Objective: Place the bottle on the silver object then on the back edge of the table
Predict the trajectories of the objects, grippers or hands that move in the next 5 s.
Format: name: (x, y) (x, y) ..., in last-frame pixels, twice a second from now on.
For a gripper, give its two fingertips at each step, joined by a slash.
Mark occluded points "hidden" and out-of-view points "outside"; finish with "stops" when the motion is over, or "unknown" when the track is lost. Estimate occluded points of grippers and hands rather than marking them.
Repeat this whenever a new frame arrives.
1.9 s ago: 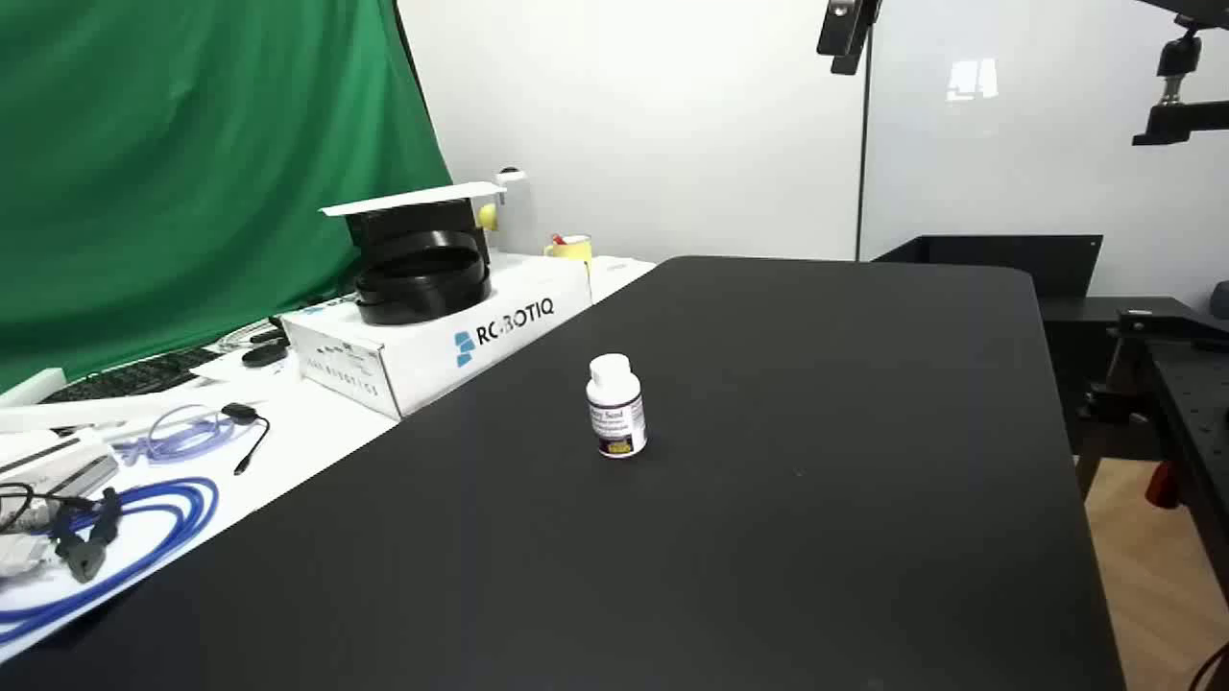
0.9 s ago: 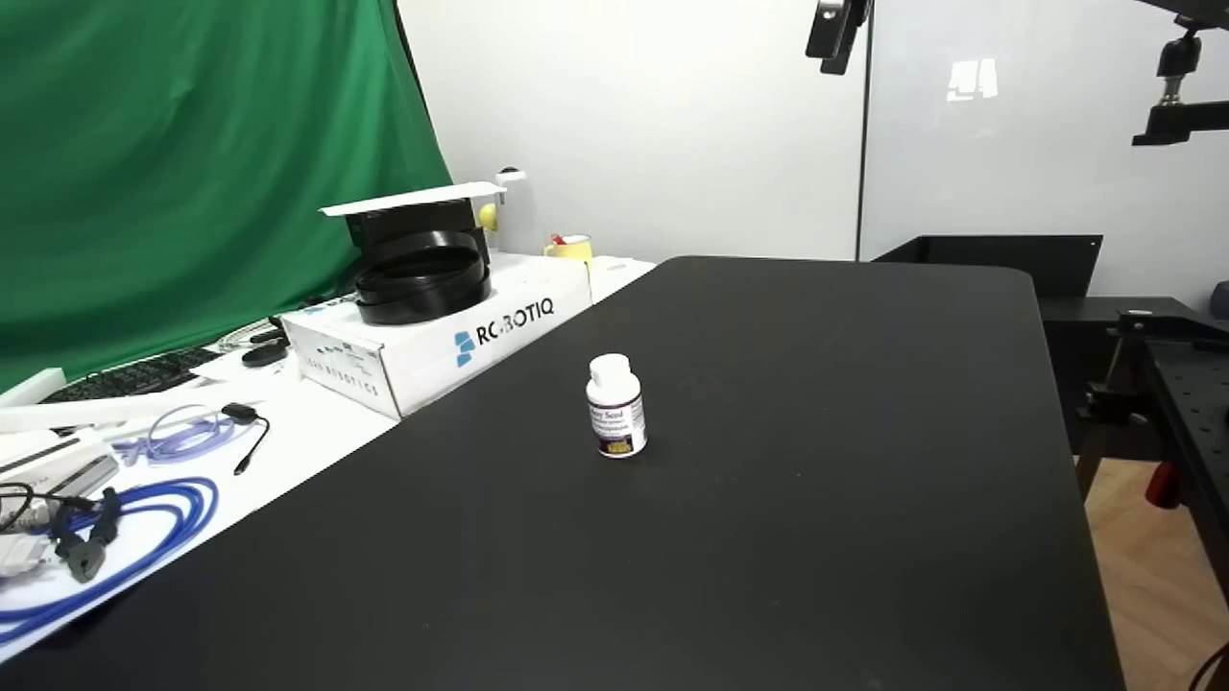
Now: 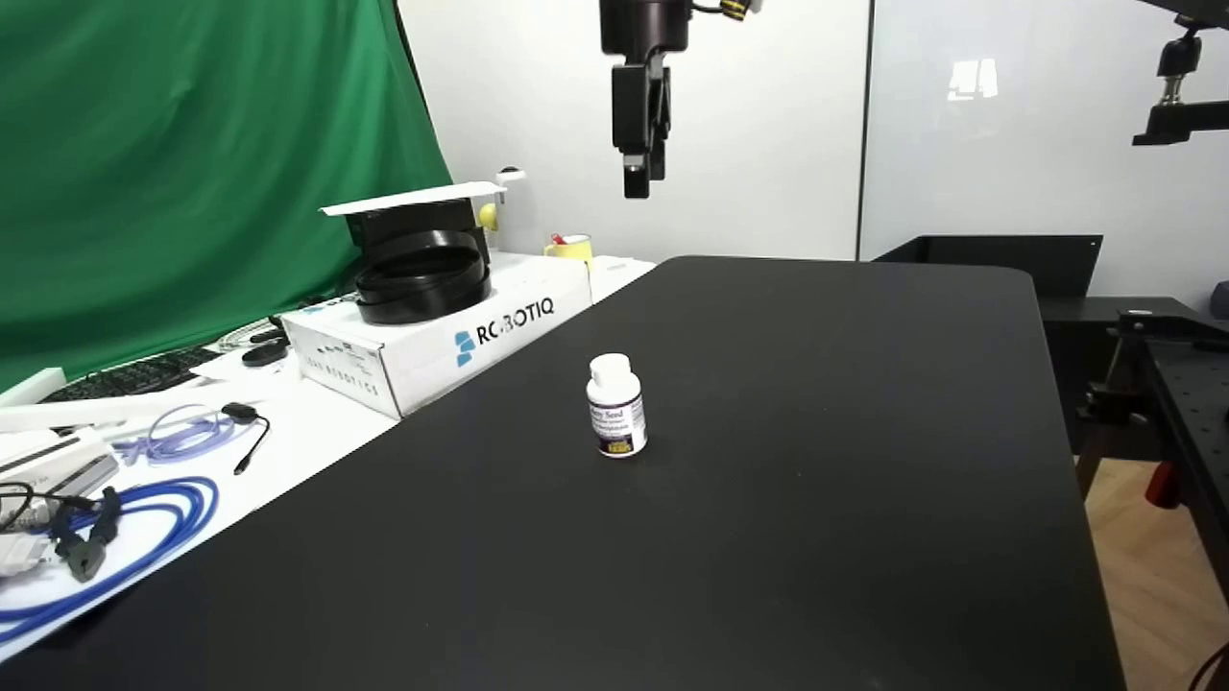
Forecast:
white pill bottle with purple label: (614, 407) (614, 407) (614, 407) (614, 407) (614, 407) (614, 407) (614, 407) (612, 409) (576, 413) (471, 421) (318, 518)
black two-finger gripper: (636, 198)/(655, 178) (612, 255)/(629, 230) (599, 280)/(620, 255) (599, 313)/(620, 285) (599, 345)/(620, 315) (605, 364)/(619, 334) (612, 383)/(618, 353) (593, 386)/(603, 359) (553, 387)/(564, 361) (438, 394)/(454, 368) (278, 502)/(293, 479)

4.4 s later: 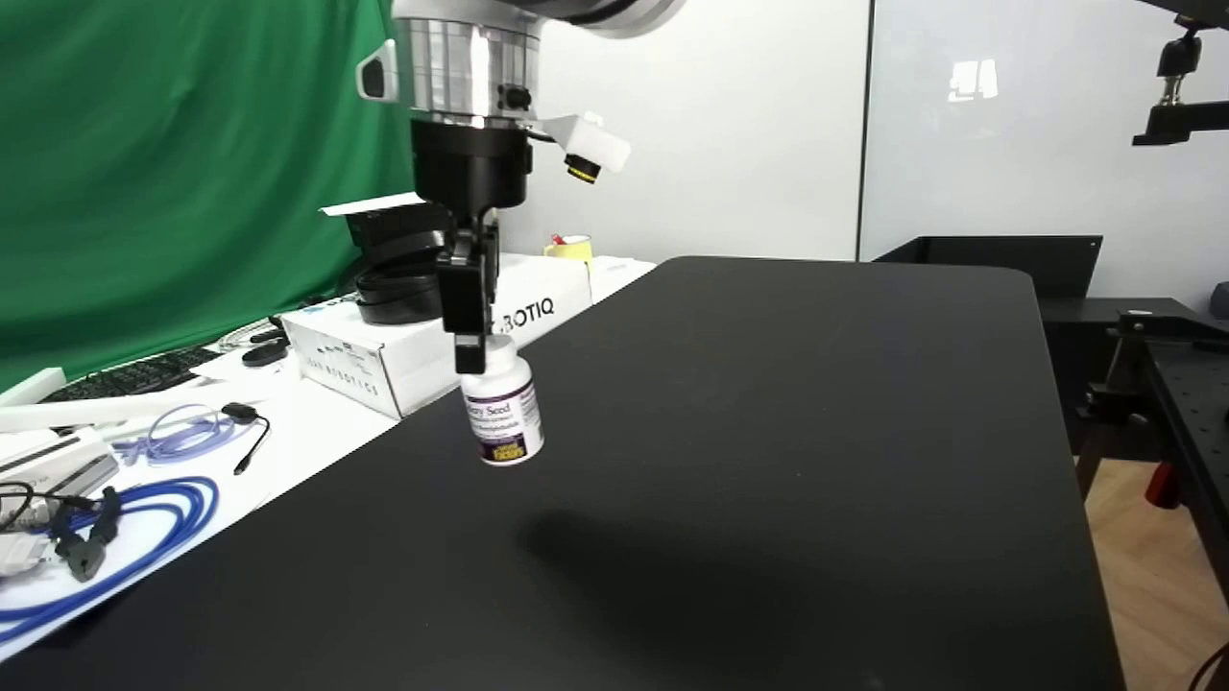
white pill bottle with purple label: (501, 401) (349, 499) (196, 596) (54, 687) hidden hidden hidden hidden hidden hidden hidden
black two-finger gripper: (470, 372)/(486, 345) (310, 480)/(325, 457) (150, 588)/(165, 568) (0, 689)/(15, 672) outside outside outside outside outside outside outside

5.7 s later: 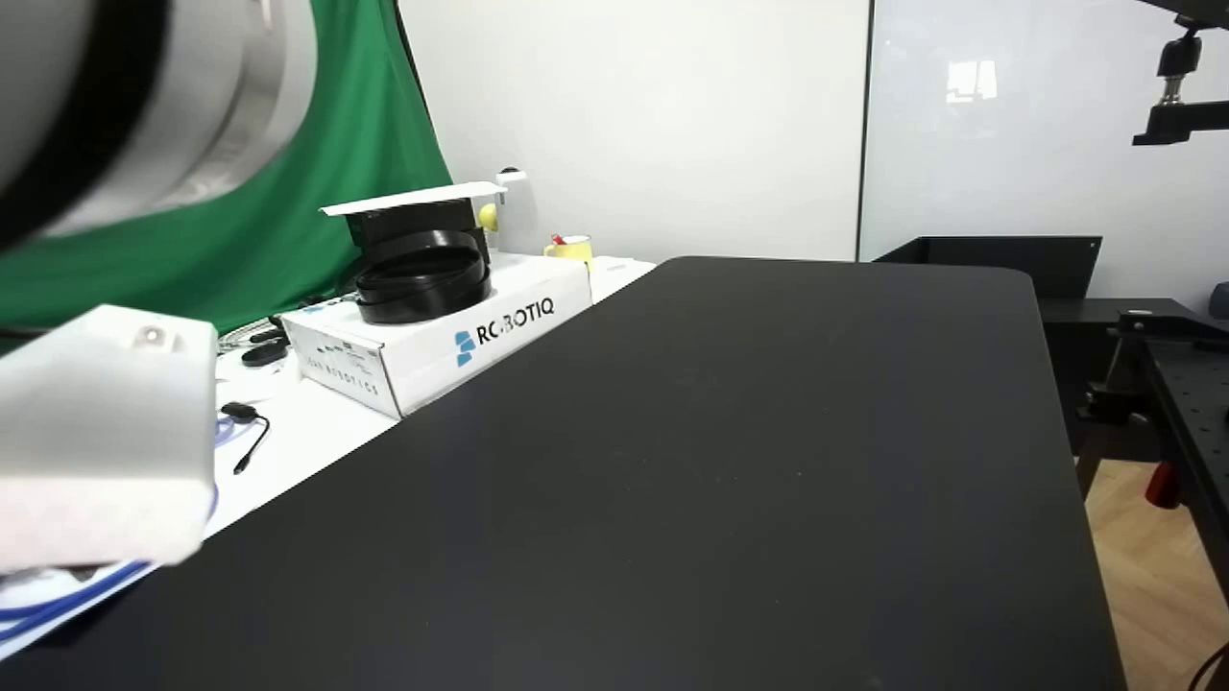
white pill bottle with purple label: hidden hidden hidden hidden (150, 687) (441, 684) (698, 686) (804, 684) (810, 685) (824, 687) (835, 689)
black two-finger gripper: outside outside outside outside (48, 689)/(111, 660) (380, 689)/(411, 632) (752, 689)/(710, 643) (867, 689)/(802, 606) (879, 689)/(810, 612) (900, 689)/(816, 628) (937, 689)/(805, 601)

